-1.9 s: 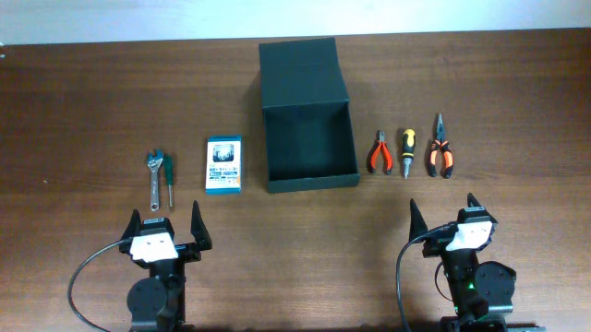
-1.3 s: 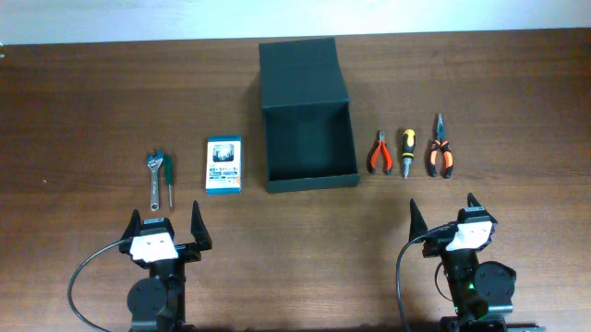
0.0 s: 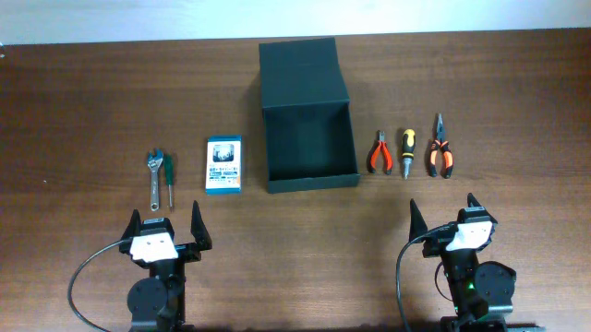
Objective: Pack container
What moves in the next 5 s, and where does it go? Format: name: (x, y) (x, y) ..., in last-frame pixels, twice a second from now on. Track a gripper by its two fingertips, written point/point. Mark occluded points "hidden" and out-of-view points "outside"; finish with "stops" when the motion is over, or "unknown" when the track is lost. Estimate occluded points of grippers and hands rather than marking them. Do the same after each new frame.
blue and white screwdriver set pack: (223, 165) (223, 165) (223, 165) (223, 165) (223, 165) (223, 165) (223, 165) (223, 165) (223, 165) (223, 166) (220, 151)
robot's left gripper: (142, 211)/(192, 204) (153, 206)/(203, 204) (157, 151)/(209, 150) (178, 129)/(224, 127) (201, 160)/(242, 156) (196, 161)/(237, 159) (204, 162)/(244, 161) (206, 167)/(244, 166) (210, 168)/(239, 167) (213, 168)/(237, 167) (211, 157)/(234, 156)
robot's right gripper: (415, 202)/(463, 195) (402, 208)/(447, 195) (403, 201)/(448, 190) (400, 169)/(443, 164) (403, 160)/(444, 164) (403, 168)/(444, 175) stops

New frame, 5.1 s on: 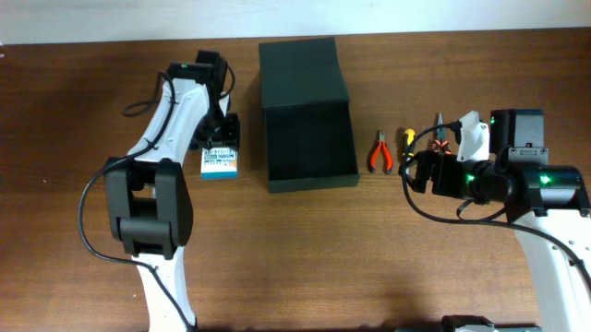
blue and white screwdriver set pack: (220, 148) (236, 118) (288, 105) (302, 136) (295, 148) (290, 150) stops
robot's left gripper: (209, 150)/(234, 149) (217, 119)/(243, 119) (277, 108)/(303, 107) (292, 137)/(317, 137) (285, 150)/(309, 150) (276, 151)/(313, 150) (278, 114)/(315, 113) (208, 89)/(219, 89) (177, 141)/(186, 140) (179, 127)/(187, 127) (178, 158)/(188, 159)

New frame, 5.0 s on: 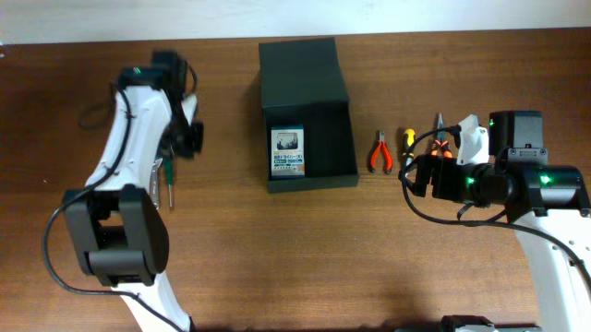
thin green screwdriver: (169, 180) (169, 180) (169, 180) (169, 180) (169, 180) (169, 181) (170, 182) (172, 183) (172, 184) (170, 179) (175, 151)
robot's left gripper: (178, 158)/(188, 159) (156, 178)/(185, 174) (159, 167)/(186, 162) (166, 172)/(190, 168) (168, 169)/(189, 165) (172, 170)/(184, 168) (172, 172)/(184, 170) (176, 173)/(177, 173) (176, 173)/(177, 173) (174, 168)/(174, 168) (170, 150)/(170, 150)

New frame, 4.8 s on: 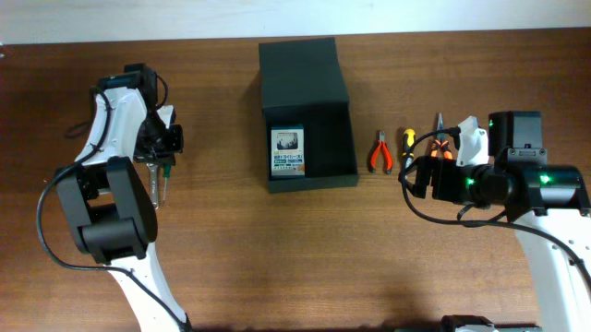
thin green screwdriver: (166, 174) (187, 117) (278, 120) (316, 135) (316, 148) (322, 151) (333, 155) (338, 156) stops
robot's left gripper: (171, 164)/(171, 164) (190, 104)/(190, 104) (305, 96)/(305, 96) (324, 117)/(324, 117) (321, 134)/(321, 134) (291, 143)/(333, 141) (215, 109)/(261, 105) (140, 121)/(182, 112) (125, 142)/(171, 137) (128, 157)/(170, 151) (134, 167)/(174, 156)

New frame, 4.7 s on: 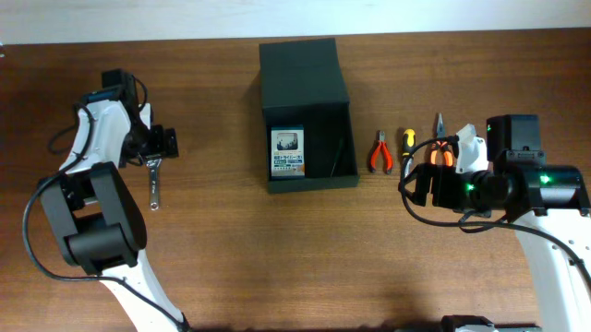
silver adjustable wrench: (154, 178) (154, 178) (154, 178) (154, 177) (156, 172) (157, 167) (157, 166) (157, 167) (156, 165) (152, 161) (153, 147)
robot's left gripper: (132, 164)/(173, 157) (134, 165)/(173, 153) (140, 169)/(176, 157) (149, 168)/(168, 161) (149, 167)/(168, 161) (157, 164)/(160, 163) (159, 163)/(159, 163) (159, 163)/(159, 163) (158, 164)/(158, 164) (155, 159)/(155, 159) (153, 147)/(153, 147)

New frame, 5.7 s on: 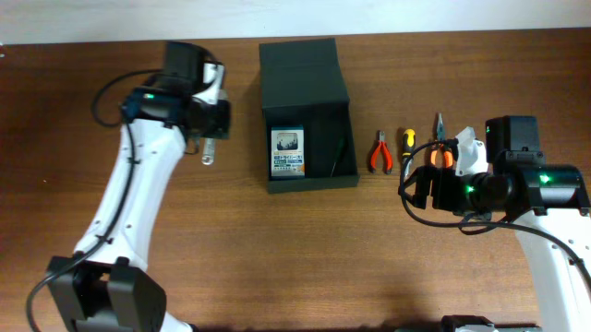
blue and white screwdriver set pack: (287, 151) (287, 151) (288, 151) (288, 151) (288, 151) (288, 151) (292, 151) (303, 149) stops
silver adjustable wrench: (212, 127) (276, 135) (281, 144) (285, 153) (286, 155) (285, 156) (287, 155) (293, 154) stops
robot's left gripper: (213, 120)/(213, 120) (279, 125)/(279, 125) (296, 110)/(296, 110) (289, 129)/(289, 129) (272, 143)/(293, 145) (277, 161)/(290, 163) (293, 160)/(293, 160) (317, 142)/(318, 142) (318, 145)/(338, 147) (251, 112)/(288, 113) (137, 110)/(184, 96)
robot's right gripper: (402, 190)/(444, 199) (402, 190)/(444, 199) (402, 191)/(444, 200) (402, 192)/(444, 201) (402, 192)/(444, 201) (402, 192)/(444, 201) (402, 192)/(444, 201) (402, 192)/(444, 201) (402, 189)/(444, 198) (417, 164)/(462, 172) (442, 143)/(480, 159)

